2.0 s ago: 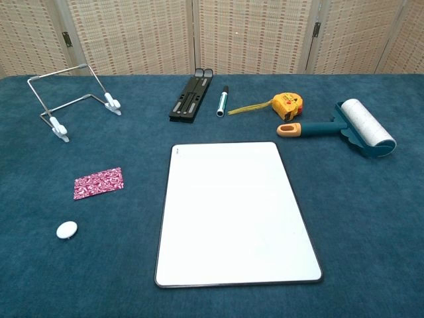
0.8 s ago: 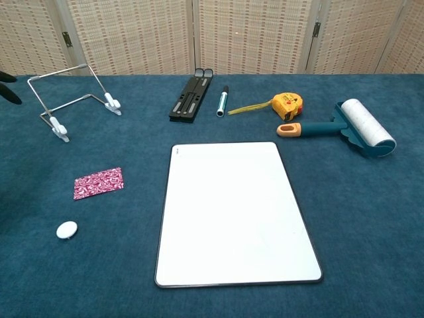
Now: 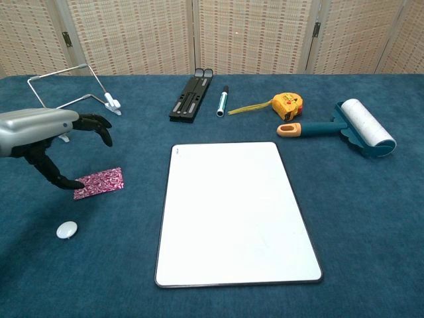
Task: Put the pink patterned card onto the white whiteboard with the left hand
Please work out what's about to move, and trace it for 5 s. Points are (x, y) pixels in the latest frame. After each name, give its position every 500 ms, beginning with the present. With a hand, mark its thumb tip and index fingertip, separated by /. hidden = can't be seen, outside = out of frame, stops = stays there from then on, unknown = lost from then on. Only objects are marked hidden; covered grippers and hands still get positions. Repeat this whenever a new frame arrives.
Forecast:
pink patterned card: (99, 183) (99, 183) (99, 183) (98, 182) (95, 180) (96, 180) (102, 177) (157, 169) (199, 182) (210, 195) (211, 196)
five-fingered robot hand: (83, 185)/(110, 145) (98, 194)/(119, 160) (101, 198)/(120, 164) (94, 197)/(111, 164) (86, 194)/(100, 164) (87, 194)/(99, 167) (92, 191)/(106, 164) (145, 183)/(163, 154) (186, 195)/(205, 167) (197, 196)/(219, 149) (146, 186)/(171, 153)

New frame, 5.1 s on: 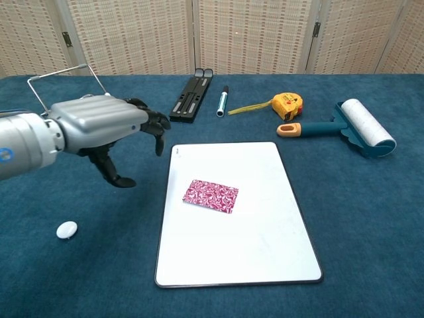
white round magnet: (67, 230) (67, 230) (67, 230) (67, 230) (67, 230) (67, 230) (87, 194) (165, 185) (210, 185) (218, 191) (216, 194)
five-fingered robot hand: (134, 184)/(159, 154) (64, 215)/(91, 185) (44, 241)/(70, 215) (57, 240)/(78, 217) (58, 239)/(76, 221) (62, 238)/(76, 224) (82, 203)/(97, 188) (160, 195)/(175, 179) (206, 193)/(218, 180) (214, 199)/(226, 183) (169, 172)/(188, 132)

